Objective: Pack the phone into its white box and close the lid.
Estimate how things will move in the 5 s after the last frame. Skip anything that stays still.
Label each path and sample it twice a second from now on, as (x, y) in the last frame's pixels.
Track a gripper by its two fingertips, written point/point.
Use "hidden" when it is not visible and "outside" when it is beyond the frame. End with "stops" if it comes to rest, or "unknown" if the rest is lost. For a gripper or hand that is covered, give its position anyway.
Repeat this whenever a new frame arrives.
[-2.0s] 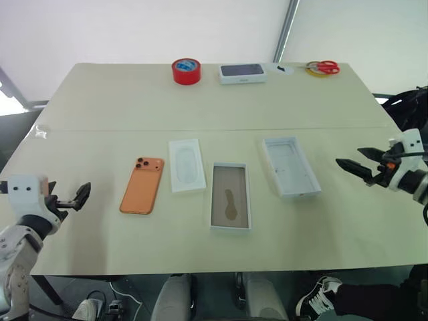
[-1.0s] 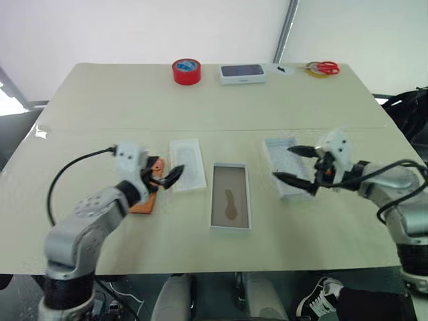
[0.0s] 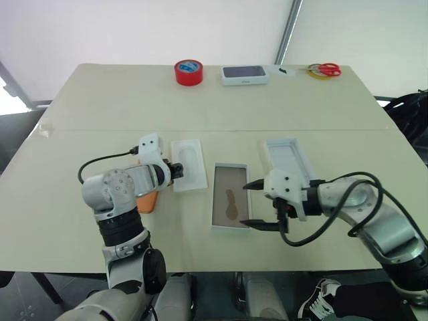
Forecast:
orange phone: (142, 185) (142, 185) (142, 185) (142, 185) (142, 185) (141, 186) (139, 186) (138, 187) (138, 187) (138, 187) (151, 185)
white insert tray: (189, 165) (184, 158) (175, 146) (194, 158) (208, 170) (210, 172) (207, 171) stops
white box base with brown interior: (231, 197) (229, 191) (213, 175) (209, 173) (210, 173) (209, 173) (207, 173) stops
left gripper: (182, 166)/(175, 170) (179, 162)/(177, 164) (166, 150)/(165, 154) (181, 159)/(182, 168) (200, 167)/(198, 172) (193, 173)/(189, 175) (174, 184)/(165, 181) (158, 193)/(146, 185) (131, 178)/(105, 178) (142, 181)/(115, 190) (159, 186)/(135, 198)
right gripper: (239, 221)/(242, 188) (223, 223)/(224, 212) (208, 207)/(209, 200) (221, 193)/(223, 174) (230, 186)/(234, 165) (225, 182)/(228, 164) (214, 179)/(214, 167) (205, 176)/(204, 169) (185, 181)/(186, 174) (166, 192)/(167, 183) (166, 194)/(167, 185)

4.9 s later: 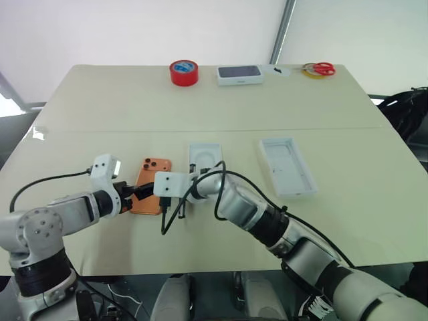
orange phone: (151, 186) (152, 183) (150, 185) (150, 186) (147, 175) (191, 154) (205, 165) (207, 169) (209, 169) (233, 170) (263, 179)
white insert tray: (205, 171) (205, 171) (205, 171) (205, 171) (205, 171) (209, 171) (209, 171) (208, 171) (209, 171) (233, 171) (264, 180)
white box base with brown interior: (205, 173) (205, 173) (205, 173) (205, 173) (205, 173) (209, 172) (209, 172) (208, 172) (209, 172) (234, 173) (264, 182)
white box lid with orange phone picture: (286, 166) (286, 166) (286, 166) (286, 166) (286, 166) (291, 167) (291, 167) (291, 167) (291, 167) (299, 170) (310, 170)
left gripper: (158, 185)/(133, 199) (163, 191)/(144, 196) (159, 177)/(141, 191) (150, 183)/(142, 190) (137, 175)/(134, 180) (181, 154)/(178, 160) (197, 163)/(193, 169) (199, 156)/(183, 171) (170, 169)/(167, 181) (210, 174)/(210, 186) (245, 182)/(246, 195)
right gripper: (166, 194)/(167, 185) (167, 193)/(168, 185) (167, 194)/(168, 185) (167, 195)/(168, 186) (184, 177)/(185, 169) (231, 165)/(232, 162) (243, 163)/(243, 161) (238, 167)/(239, 165) (233, 169)/(235, 167) (251, 174)/(251, 171) (278, 185)/(279, 182)

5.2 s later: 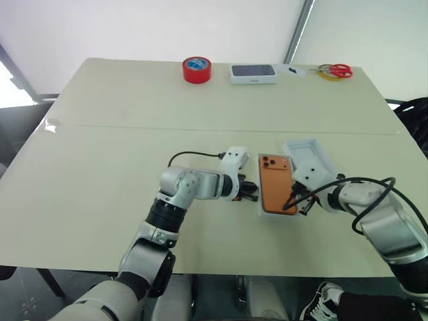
white box lid with orange phone picture: (315, 170) (316, 169) (316, 169) (317, 167) (311, 160) (254, 160) (244, 176) (256, 176) (251, 177) (259, 178) (267, 180)
left gripper: (257, 187)/(258, 199) (243, 180)/(242, 187) (228, 177)/(226, 178) (230, 195)/(228, 196) (224, 187)/(222, 189) (213, 169)/(211, 172) (235, 173)/(233, 176) (257, 173)/(254, 175) (233, 162)/(231, 165) (235, 172)/(233, 174) (246, 176)/(244, 178)
right gripper: (292, 191)/(293, 187) (298, 183)/(303, 180) (301, 175)/(310, 172) (295, 172)/(306, 168) (294, 163)/(297, 162) (245, 157)/(248, 158) (235, 163)/(242, 167) (284, 158)/(288, 158) (286, 168)/(287, 165) (279, 172)/(280, 169) (289, 174)/(290, 171)

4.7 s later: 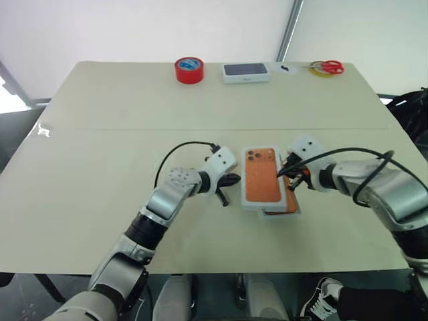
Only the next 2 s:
white box lid with orange phone picture: (263, 178) (271, 181) (278, 185) stops
left gripper: (241, 177)/(239, 179) (248, 176)/(246, 178) (255, 175)/(253, 177) (265, 168)/(263, 170) (202, 152)/(200, 154)
right gripper: (282, 172)/(283, 169) (294, 176)/(296, 173) (307, 181)/(308, 178) (294, 196)/(295, 194) (306, 165)/(307, 163)

